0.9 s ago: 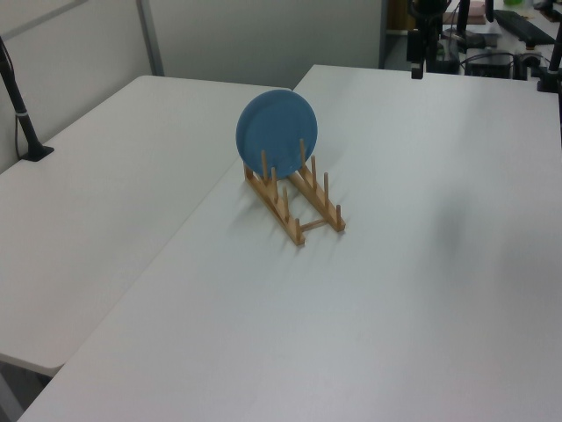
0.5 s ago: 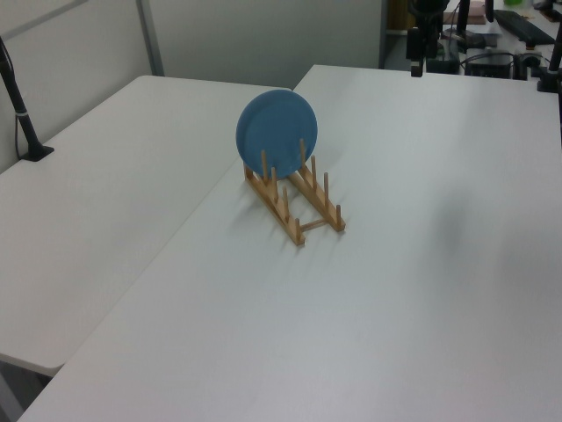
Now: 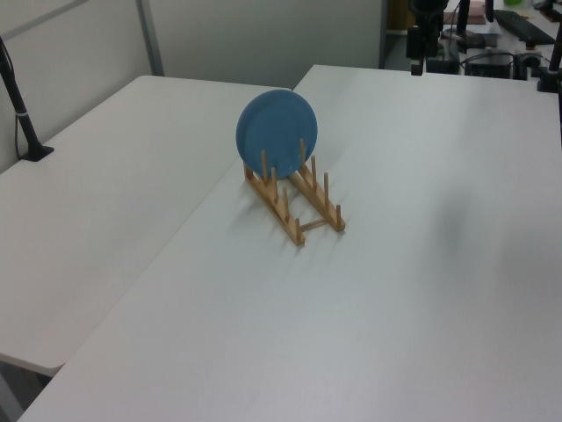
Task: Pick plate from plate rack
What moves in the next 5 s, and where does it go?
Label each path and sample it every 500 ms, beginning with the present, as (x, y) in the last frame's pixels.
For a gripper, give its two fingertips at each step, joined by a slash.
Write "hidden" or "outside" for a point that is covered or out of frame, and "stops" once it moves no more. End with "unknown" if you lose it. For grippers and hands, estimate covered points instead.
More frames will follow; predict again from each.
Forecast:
gripper: (431, 57)/(417, 75) (427, 56)/(413, 74) (409, 57)/(395, 75) (377, 72)/(362, 89) (346, 68)/(329, 86) (323, 84)/(309, 100) (312, 95)/(302, 107) (308, 97)/(299, 107) (304, 97)/(296, 107) (303, 97)/(296, 105) (302, 97)/(300, 99)

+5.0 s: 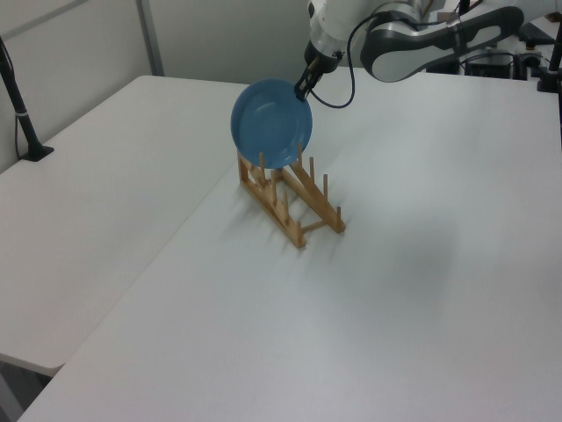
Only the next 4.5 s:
blue plate: (271, 124) (277, 96) (292, 96) (320, 120) (386, 151) (424, 178) (442, 196) (447, 204) stops
gripper: (302, 97)/(301, 98) (306, 70)/(304, 72) (322, 68)/(321, 69) (343, 94)/(343, 95) (388, 126)/(389, 127) (411, 154)/(412, 155) (421, 171)/(421, 171) (426, 179)/(430, 182) (402, 128)/(411, 145) (411, 77)/(402, 99)

